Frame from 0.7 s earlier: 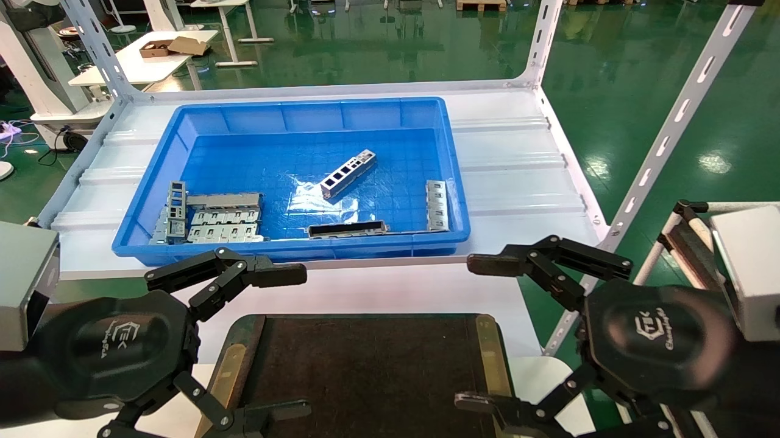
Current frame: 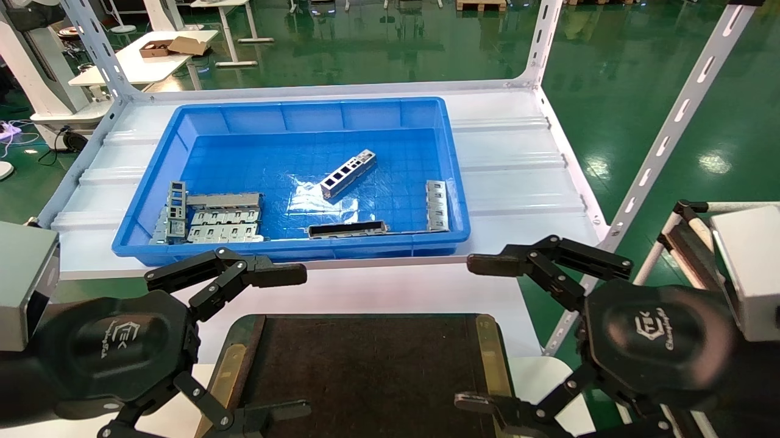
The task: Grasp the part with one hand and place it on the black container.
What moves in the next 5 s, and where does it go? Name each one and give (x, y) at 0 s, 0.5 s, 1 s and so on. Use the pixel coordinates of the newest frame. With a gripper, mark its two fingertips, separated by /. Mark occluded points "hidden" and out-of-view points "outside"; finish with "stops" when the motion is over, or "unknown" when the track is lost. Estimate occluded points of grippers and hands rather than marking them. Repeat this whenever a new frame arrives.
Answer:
perforated silver metal bracket: (349, 175) (349, 175) (349, 175) (349, 175) (349, 175) (349, 175) (349, 175) (347, 174) (359, 169) (379, 161) (400, 153)
robot's left gripper: (290, 399)/(290, 289) (295, 389)/(292, 284) (324, 322)/(309, 241) (346, 216)/(320, 166) (350, 176)/(320, 142) (344, 174)/(311, 147) (338, 179)/(305, 156) (336, 185)/(310, 167) (332, 181)/(319, 174) (336, 157)/(329, 153) (370, 152)/(363, 146)
robot's right gripper: (468, 402)/(468, 263) (468, 402)/(468, 263) (468, 402)/(468, 263) (468, 402)/(468, 263) (468, 402)/(468, 263) (468, 402)/(468, 263) (466, 399)/(466, 264) (454, 379)/(456, 276) (443, 347)/(445, 300) (441, 328)/(441, 317) (441, 326)/(441, 319)

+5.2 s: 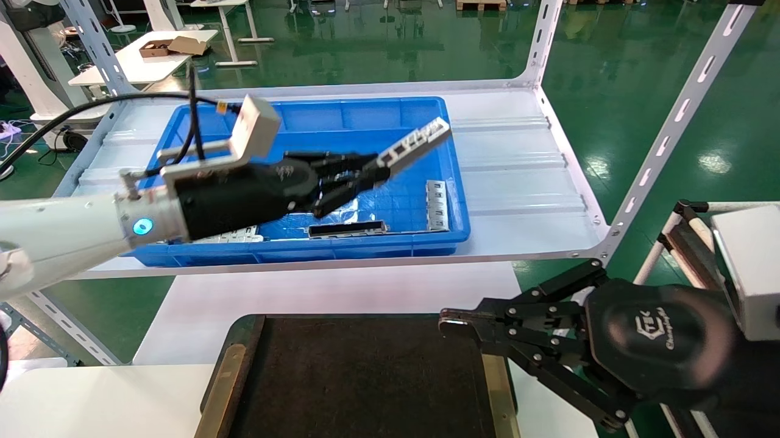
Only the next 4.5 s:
perforated silver metal bracket: (408, 150) (420, 286) (415, 381) (386, 369) (378, 346) (383, 351) stops
robot's left gripper: (375, 175)/(369, 167) (374, 283)/(370, 272) (380, 409)/(376, 397) (366, 394)/(359, 389) (373, 371)/(365, 370) (381, 373)/(373, 373) (381, 374)/(373, 376) (382, 377)/(373, 379) (392, 363)/(377, 365) (399, 363)/(369, 356)
robot's right gripper: (441, 326)/(441, 319) (441, 326)/(441, 319) (441, 326)/(441, 319) (441, 326)/(441, 319) (441, 326)/(441, 319) (441, 326)/(441, 319) (441, 326)/(441, 319) (441, 327)/(441, 318) (442, 341)/(443, 305) (452, 374)/(454, 280)

